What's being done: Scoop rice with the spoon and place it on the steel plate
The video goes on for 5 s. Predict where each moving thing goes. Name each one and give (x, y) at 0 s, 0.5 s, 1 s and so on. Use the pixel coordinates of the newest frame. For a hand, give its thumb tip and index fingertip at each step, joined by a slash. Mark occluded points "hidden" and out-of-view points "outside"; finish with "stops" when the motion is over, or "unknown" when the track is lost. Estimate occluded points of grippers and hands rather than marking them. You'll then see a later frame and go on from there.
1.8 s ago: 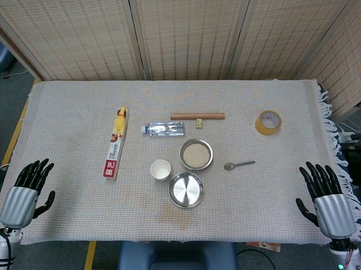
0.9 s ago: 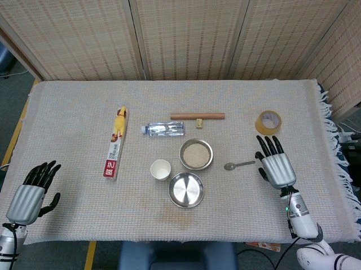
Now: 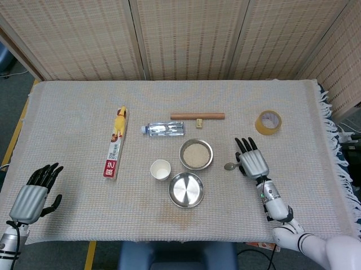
small metal spoon: (239, 165) (240, 165) (240, 165) (240, 166) (241, 166) (241, 166) (241, 165) (241, 165) (242, 164) (242, 161) (240, 154)
right robot hand: (240, 167)/(237, 158) (238, 167)/(236, 159) (238, 167)/(236, 160) (239, 167)/(237, 161) (239, 168)/(238, 162) (240, 167)/(239, 162) (240, 166)/(239, 162) (240, 166)/(240, 162) (241, 165)/(240, 161) (242, 163)/(241, 159) (240, 156)/(239, 152)

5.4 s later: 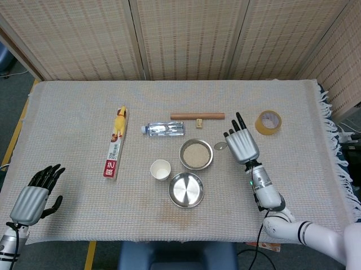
small metal spoon: (229, 144) (214, 144) (208, 150) (205, 155) (207, 154) (208, 153) (202, 154) (189, 157) (175, 160) (170, 160) (169, 159)
right robot hand: (230, 145)/(227, 140) (213, 146)/(210, 141) (207, 152)/(204, 146) (205, 156)/(203, 151) (207, 156)/(205, 151) (209, 155)/(207, 150) (203, 156)/(201, 151) (190, 158)/(187, 152) (176, 161)/(174, 156) (171, 161)/(169, 156) (171, 161)/(169, 155)

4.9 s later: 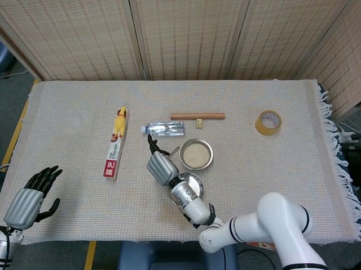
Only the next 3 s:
small metal spoon: (169, 158) (169, 161) (171, 163) (186, 171) (193, 186) (187, 189) (187, 188)
right robot hand: (170, 160)/(169, 154) (171, 163)/(170, 157) (173, 164)/(170, 159) (186, 173)/(182, 167) (193, 187)/(188, 181) (188, 190)/(180, 182) (216, 190)/(207, 169)

